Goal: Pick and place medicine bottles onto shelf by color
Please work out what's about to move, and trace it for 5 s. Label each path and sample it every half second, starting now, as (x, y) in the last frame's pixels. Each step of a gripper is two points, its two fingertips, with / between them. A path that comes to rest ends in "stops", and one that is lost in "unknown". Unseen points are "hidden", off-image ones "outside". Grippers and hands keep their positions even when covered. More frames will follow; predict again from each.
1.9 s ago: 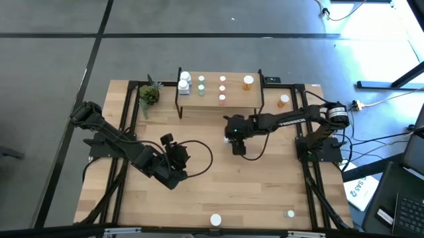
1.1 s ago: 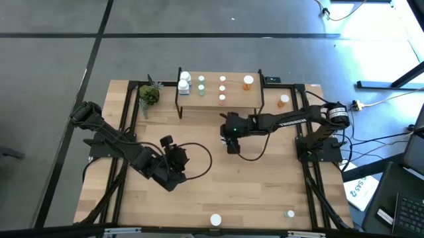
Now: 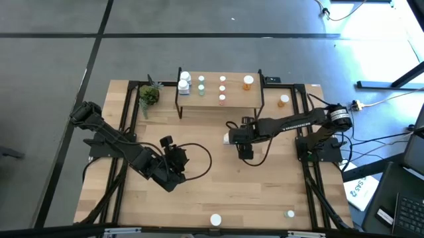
white medicine bottle: (229, 139) (223, 139) (218, 139) (212, 139) (203, 138) (196, 138) stops
robot's left gripper: (186, 151)/(189, 159) (186, 151)/(189, 159) (186, 151)/(189, 159) (185, 153)/(188, 161) (185, 153)/(188, 162) (185, 154)/(187, 162) (183, 153)/(186, 161) (187, 148)/(187, 156) (191, 143)/(189, 150) (192, 134)/(189, 141) (194, 133)/(192, 140)
robot's right gripper: (241, 143)/(242, 135) (235, 142)/(235, 136) (225, 143)/(226, 140) (217, 144)/(217, 141) (209, 144)/(209, 141) (200, 143)/(201, 140) (213, 146)/(213, 143) (235, 132)/(235, 128) (250, 129)/(252, 126) stops

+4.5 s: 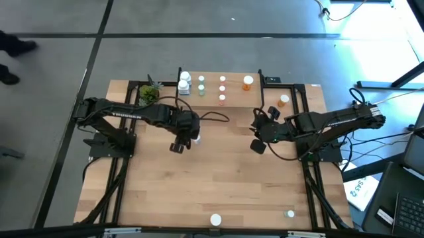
robot's left gripper: (192, 134)/(189, 141) (194, 133)/(192, 140) (193, 132)/(190, 141) (197, 132)/(190, 142) (198, 130)/(192, 139) (198, 133)/(191, 141) (199, 132)/(192, 141) (198, 134)/(194, 140) (197, 132)/(194, 138) (196, 124)/(193, 131) (189, 109)/(188, 117)

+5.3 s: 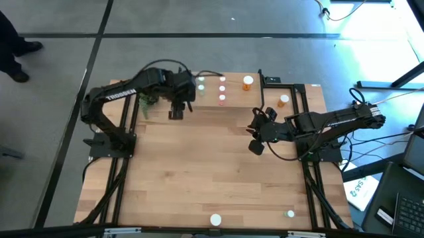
robot's left gripper: (185, 99)/(185, 106) (185, 95)/(185, 102) (183, 95)/(183, 102) (185, 94)/(185, 102) (185, 92)/(185, 102) (184, 90)/(184, 102) (184, 90)/(184, 102) (184, 90)/(184, 102) (183, 88)/(183, 101) (182, 85)/(183, 99) (189, 100)/(187, 115)

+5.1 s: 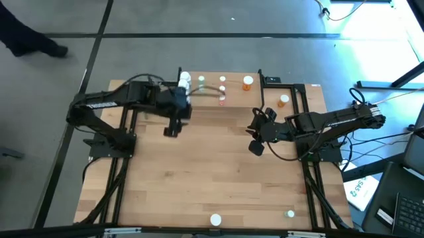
robot's left gripper: (190, 108)/(188, 123) (187, 137)/(183, 152) (183, 157)/(180, 173) (190, 180)/(187, 196) (192, 180)/(191, 196) stops
robot's right gripper: (246, 131)/(248, 128) (246, 131)/(248, 128) (245, 143)/(245, 139) (249, 179)/(248, 175) (274, 199)/(272, 195) (288, 208)/(287, 204) (290, 205)/(290, 201) (293, 204)/(293, 203) (294, 210)/(291, 200) (295, 214)/(290, 204) (300, 218)/(293, 209)

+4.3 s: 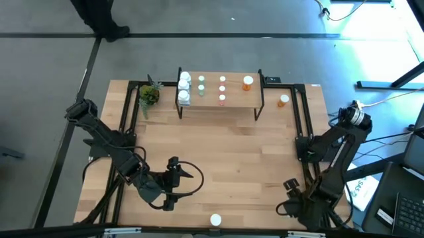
robot's right gripper: (296, 214)/(290, 204) (295, 214)/(290, 204) (297, 217)/(290, 208) (296, 219)/(289, 210) (293, 218)/(287, 210) (291, 218)/(285, 210) (291, 219)/(285, 210) (291, 218)/(285, 210) (289, 216)/(286, 211) (276, 211)/(273, 206) (245, 190)/(243, 185)

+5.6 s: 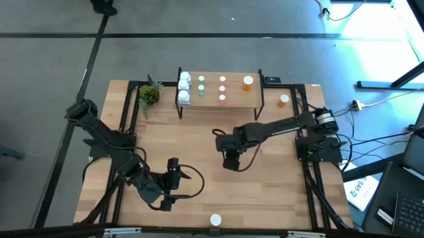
robot's left gripper: (191, 180)/(189, 195) (191, 179)/(189, 195) (191, 179)/(189, 195) (191, 179)/(189, 195) (191, 179)/(189, 195) (191, 177)/(190, 192) (205, 157)/(204, 172) (213, 144)/(211, 158) (228, 147)/(228, 160) (229, 148)/(230, 160) (228, 145)/(230, 157)
robot's right gripper: (229, 156)/(231, 151) (229, 155)/(231, 150) (229, 156)/(230, 150) (228, 156)/(229, 149) (229, 155)/(230, 149) (229, 151)/(230, 144) (240, 161)/(239, 153) (248, 166)/(247, 157) (252, 168)/(250, 159) stops

